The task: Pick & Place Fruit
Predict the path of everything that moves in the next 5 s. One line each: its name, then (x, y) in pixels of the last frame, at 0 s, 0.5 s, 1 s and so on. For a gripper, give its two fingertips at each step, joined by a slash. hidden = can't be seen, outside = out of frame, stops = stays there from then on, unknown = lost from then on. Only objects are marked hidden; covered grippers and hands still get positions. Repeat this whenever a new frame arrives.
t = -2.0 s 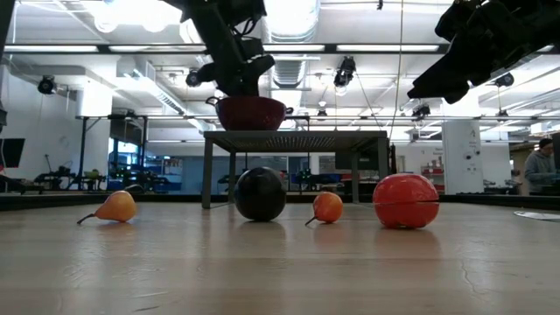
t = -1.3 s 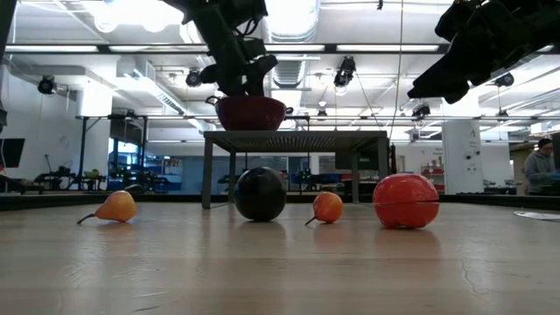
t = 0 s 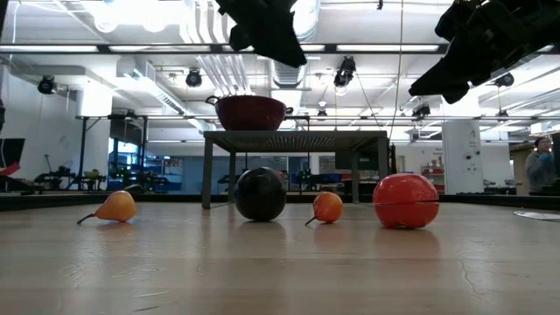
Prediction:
robot's left gripper: (298, 64)/(304, 61) (287, 69)/(291, 67) (202, 52)/(202, 48) (166, 83)/(165, 80) (156, 110)/(154, 108) stops
robot's right gripper: (411, 90)/(410, 94) (411, 91)/(410, 93) (412, 90)/(409, 93) (392, 20)/(389, 30) (374, 35)/(372, 44) (387, 63)/(380, 75) (431, 88)/(415, 109) (427, 151)/(409, 159) (409, 187)/(398, 186) (405, 218)/(397, 209) (401, 214)/(395, 208)

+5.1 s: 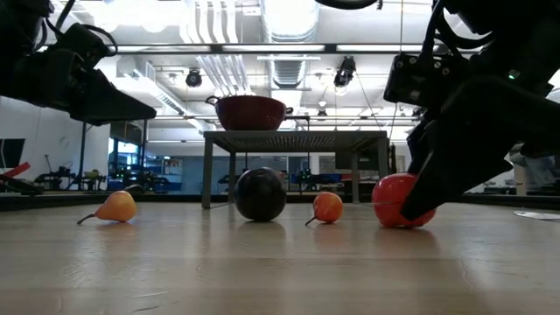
red toy apple: (405, 201) (404, 201) (404, 201) (361, 153) (276, 76) (197, 126) (181, 166) (168, 200) stops
robot's right gripper: (401, 214)/(395, 208) (401, 214)/(395, 208) (401, 213)/(395, 208) (357, 160)/(354, 163) (268, 74)/(274, 92) (184, 126)/(203, 138) (147, 174)/(174, 177) (154, 205)/(180, 201) (148, 190)/(182, 188) (216, 65)/(225, 82) (341, 71)/(339, 75)

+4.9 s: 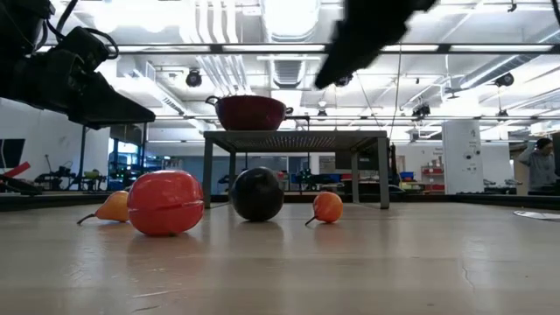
robot's left gripper: (154, 117)/(153, 115) (154, 117)/(153, 114) (154, 117)/(153, 115) (154, 117)/(153, 114) (160, 85)/(149, 68) (180, 30)/outside (174, 64)/(138, 15) (165, 137)/(131, 107) (187, 139)/(165, 111) (182, 176)/(156, 160) (178, 222)/(154, 226)
robot's right gripper: (322, 79)/(320, 83) (407, 56)/(406, 57) (442, 64)/(437, 67) (446, 73)/(438, 78) (447, 72)/(437, 78) (448, 72)/(436, 79) (450, 71)/(435, 80) (450, 71)/(435, 80) (448, 72)/(436, 79) stops

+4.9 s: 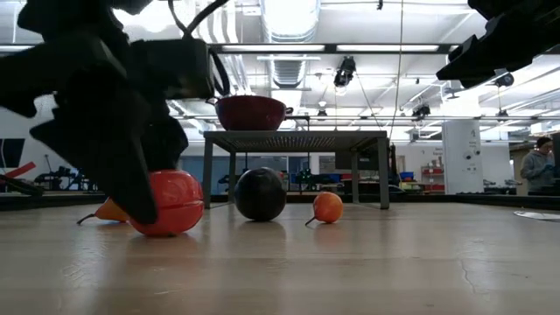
red toy apple: (165, 203) (165, 202) (165, 202) (165, 199) (181, 161) (220, 86) (246, 52) (250, 51) (254, 51) (258, 64) (260, 92)
robot's left gripper: (178, 218)/(154, 220) (178, 224)/(159, 227) (176, 224)/(161, 226) (176, 224)/(161, 226) (184, 190)/(169, 181) (232, 105)/(236, 94) (261, 51)/(276, 40) (274, 46)/(290, 38) (261, 45)/(277, 40) (255, 76)/(270, 72) (258, 100)/(273, 97)

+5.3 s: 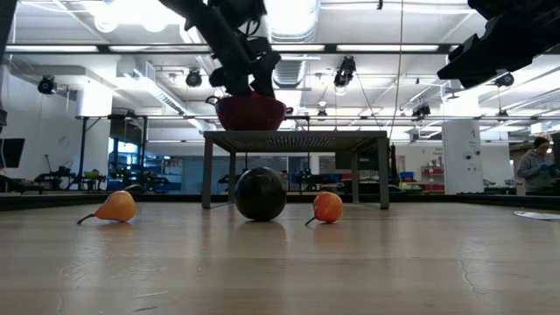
robot's left gripper: (258, 106)/(273, 104) (258, 112)/(274, 110) (258, 112)/(274, 110) (256, 109)/(275, 106) (254, 94)/(273, 89) (277, 67)/(293, 46) (296, 35)/(304, 3) (271, 82)/(272, 58) (139, 150)/(135, 146) (118, 181)/(124, 183) (121, 204)/(128, 207)

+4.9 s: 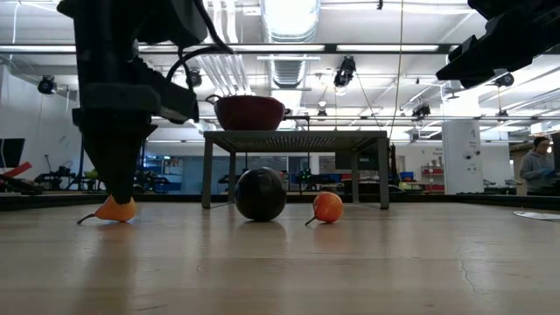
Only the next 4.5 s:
yellow-orange pear: (116, 207) (116, 207) (116, 207) (116, 207) (116, 207) (115, 207) (114, 204) (152, 173) (227, 100) (266, 26)
robot's left gripper: (118, 198)/(125, 202) (113, 217)/(119, 223) (117, 218)/(122, 224) (120, 219)/(124, 223) (119, 220)/(122, 223) (118, 220)/(120, 223) (117, 220)/(120, 222) (153, 190)/(154, 188) (240, 113)/(245, 108) (275, 22)/(284, 20)

